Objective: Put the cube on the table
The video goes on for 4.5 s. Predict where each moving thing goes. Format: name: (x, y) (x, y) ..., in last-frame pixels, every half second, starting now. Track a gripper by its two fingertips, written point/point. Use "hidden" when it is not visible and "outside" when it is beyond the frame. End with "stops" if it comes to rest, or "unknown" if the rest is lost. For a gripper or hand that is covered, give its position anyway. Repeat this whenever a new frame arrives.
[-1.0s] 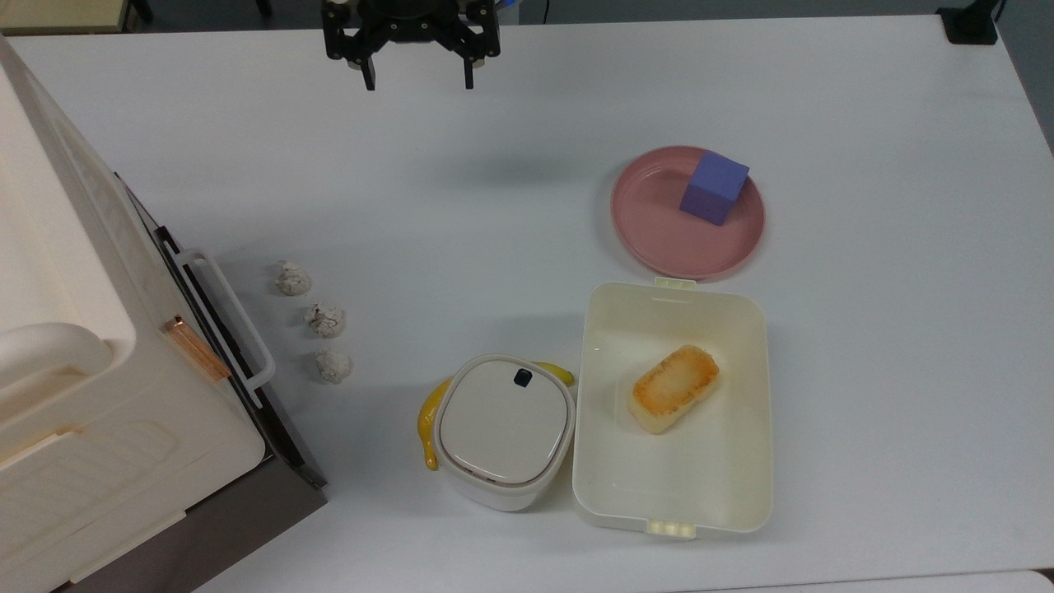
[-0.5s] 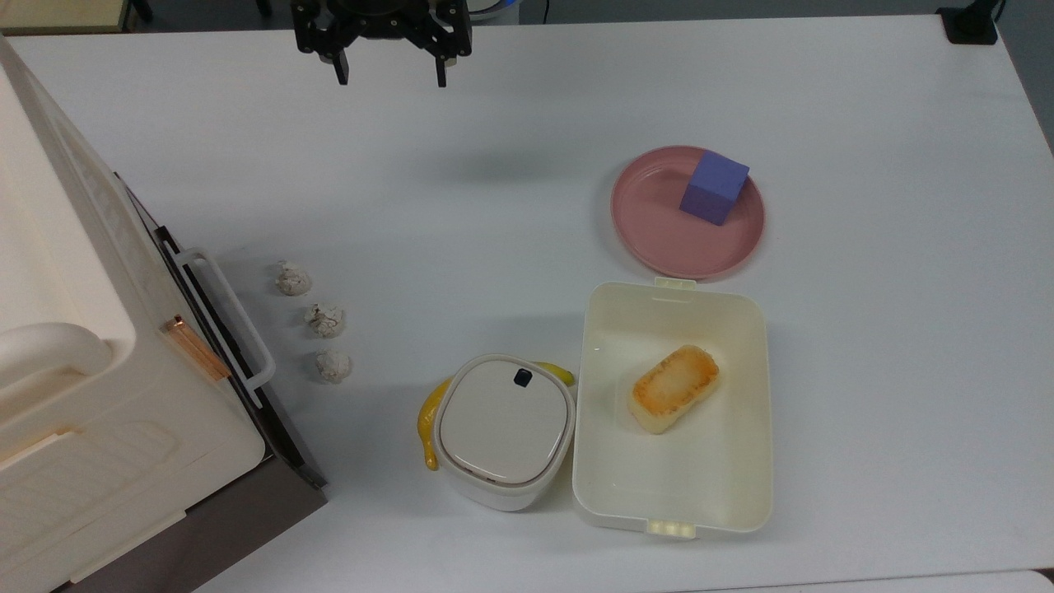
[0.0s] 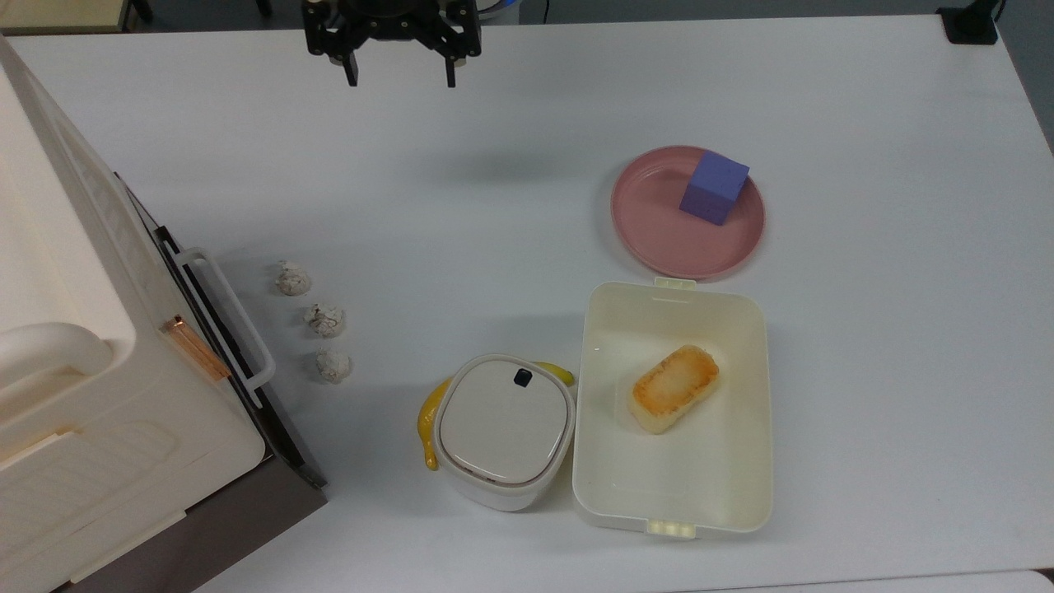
purple cube: (715, 188) (715, 188) (715, 188) (715, 188) (715, 188) (716, 186) (567, 200) (483, 224) (486, 216) (486, 216)
gripper: (360, 82)/(448, 82) (473, 110)/(554, 97) (618, 143)/(677, 108) (674, 169)/(711, 126) (684, 200)/(711, 158) (693, 189)/(710, 165) (560, 191)/(592, 174) (444, 212)/(508, 197) (403, 157)/(485, 165) (352, 96)/(438, 110)

